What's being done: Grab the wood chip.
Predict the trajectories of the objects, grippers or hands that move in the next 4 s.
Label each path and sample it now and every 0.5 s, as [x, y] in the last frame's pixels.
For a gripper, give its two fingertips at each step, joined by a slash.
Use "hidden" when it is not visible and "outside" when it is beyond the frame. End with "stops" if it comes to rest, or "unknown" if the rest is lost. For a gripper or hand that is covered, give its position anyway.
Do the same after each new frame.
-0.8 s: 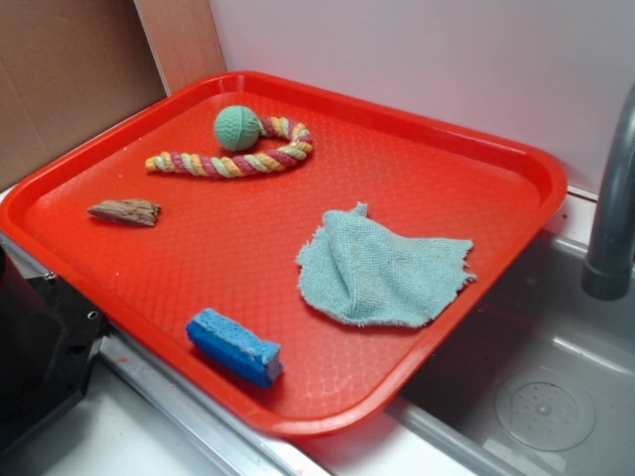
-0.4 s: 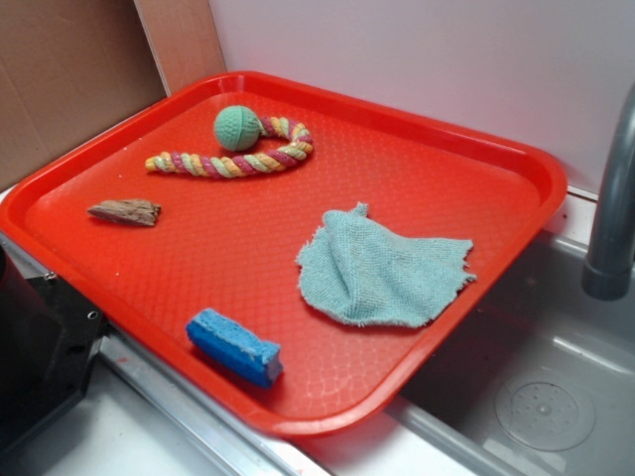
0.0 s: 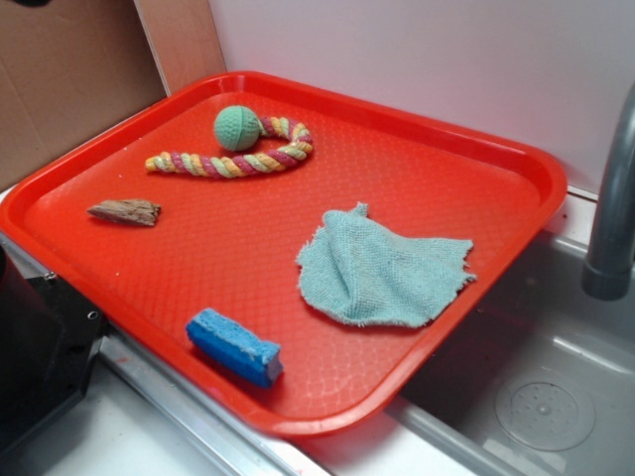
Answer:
brown wood chip: [125, 211] [125, 211] [125, 211] [125, 211] [125, 211] [125, 213] [124, 212] [110, 182] [110, 97]
robot's right gripper: outside [40, 22]/[42, 44] [93, 91]/[68, 130] [135, 155]/[106, 200] [146, 200]/[114, 245] [149, 205]/[127, 241] [145, 219]/[128, 247] [139, 193]/[136, 222] [145, 101]/[169, 118]

